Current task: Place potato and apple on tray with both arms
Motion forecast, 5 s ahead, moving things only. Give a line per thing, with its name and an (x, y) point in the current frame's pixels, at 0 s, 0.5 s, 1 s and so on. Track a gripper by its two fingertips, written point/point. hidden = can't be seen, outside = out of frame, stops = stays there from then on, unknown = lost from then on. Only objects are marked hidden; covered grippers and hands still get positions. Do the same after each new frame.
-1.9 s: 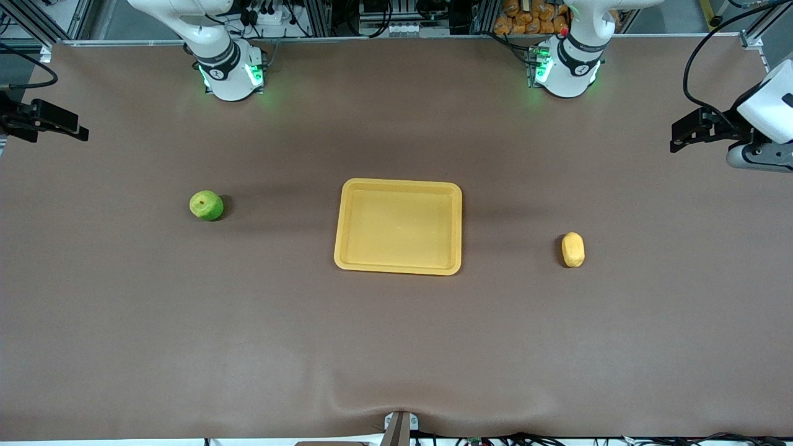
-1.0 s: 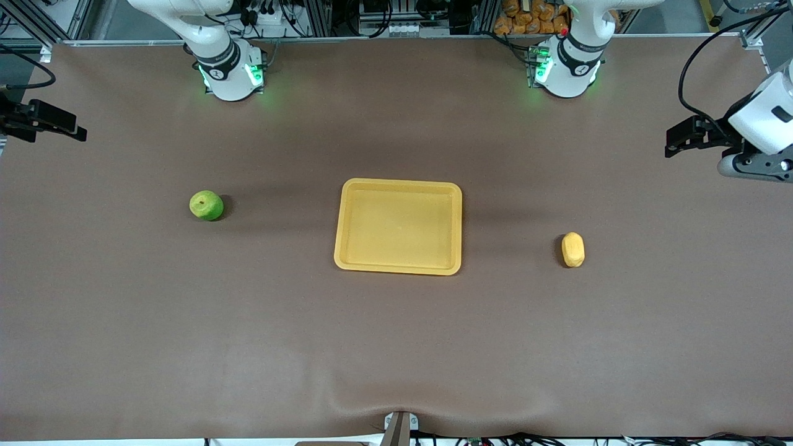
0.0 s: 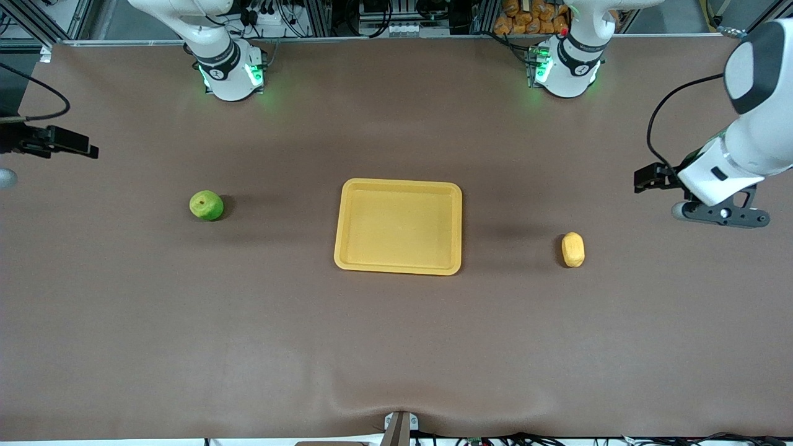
yellow potato: (572, 249) (572, 249) (572, 249) (572, 249) (572, 249) (572, 249) (572, 249) (574, 250) (568, 250) (540, 246) (512, 242)
robot's left gripper: (641, 193)/(688, 198) (623, 212)/(666, 217) (607, 223)/(647, 226) (596, 236)/(634, 238) (585, 245)/(621, 247) (572, 248)/(606, 251) (566, 250)/(599, 252) (567, 256)/(592, 257) (573, 265)/(592, 266) (568, 267)/(586, 267) (512, 253)/(529, 250)
robot's right gripper: (53, 154)/(96, 154) (90, 182)/(128, 183) (99, 200)/(134, 203) (120, 205)/(153, 208) (150, 211)/(180, 214) (170, 207)/(198, 211) (189, 198)/(217, 204) (187, 197)/(215, 202) (193, 200)/(221, 208) (199, 195)/(221, 207) (186, 188)/(210, 201)

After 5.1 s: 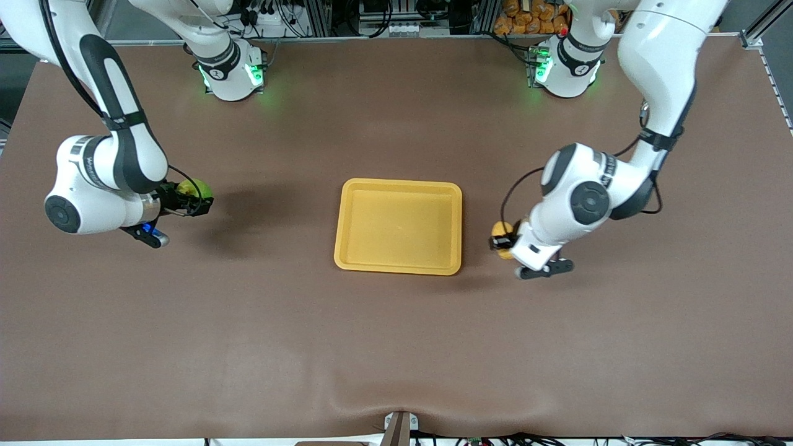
green apple: (195, 196) (213, 197) (232, 199) (255, 203) (278, 207) (302, 211) (331, 216) (352, 222) (358, 222) stops
yellow potato: (504, 240) hidden hidden hidden hidden hidden (440, 228) stops
robot's left gripper: (497, 249)/(515, 245) (460, 232)/(480, 231) (444, 224)/(463, 222) (434, 232)/(451, 229) (433, 232)/(450, 229) (422, 234)/(453, 228) (438, 241)/(473, 234) (506, 271)/(547, 265) (551, 269)/(590, 266) (555, 249)/(592, 252) (543, 212)/(579, 218)
robot's right gripper: (186, 186)/(210, 199) (207, 187)/(231, 199) (221, 192)/(245, 203) (237, 195)/(261, 209) (268, 200)/(288, 216) (292, 200)/(310, 218) (327, 203)/(343, 225) (352, 212)/(366, 235) (356, 209)/(369, 233) (357, 207)/(369, 233) (353, 203)/(366, 231)

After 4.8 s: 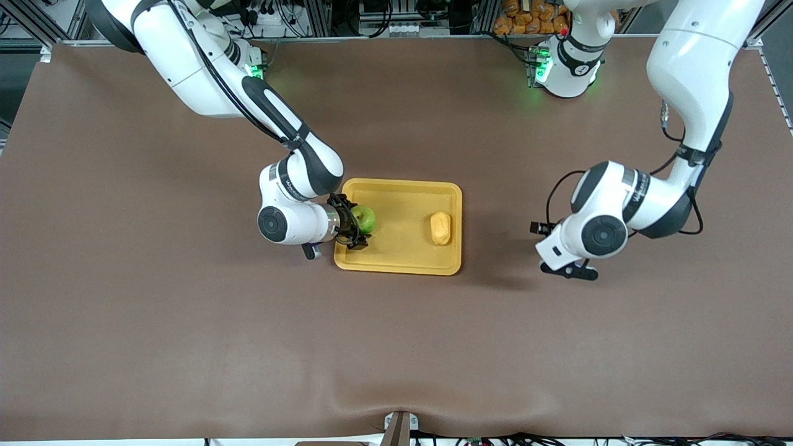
robot's left gripper: (542, 229)/(578, 235) (550, 187)/(588, 192) (569, 155)/(615, 157) (600, 161)/(650, 161) (631, 160)/(683, 160) (638, 149)/(690, 153) (663, 144)/(719, 152) (663, 150)/(719, 152) (666, 149)/(721, 150) (659, 161)/(713, 161) (658, 164)/(713, 164)
robot's right gripper: (355, 206)/(368, 234) (348, 203)/(363, 232) (326, 213)/(341, 245) (284, 216)/(300, 249) (248, 200)/(263, 234) (227, 189)/(245, 220) (172, 171)/(200, 196) (97, 138)/(139, 153) (24, 141)/(71, 141) outside/(41, 144) outside/(45, 144)

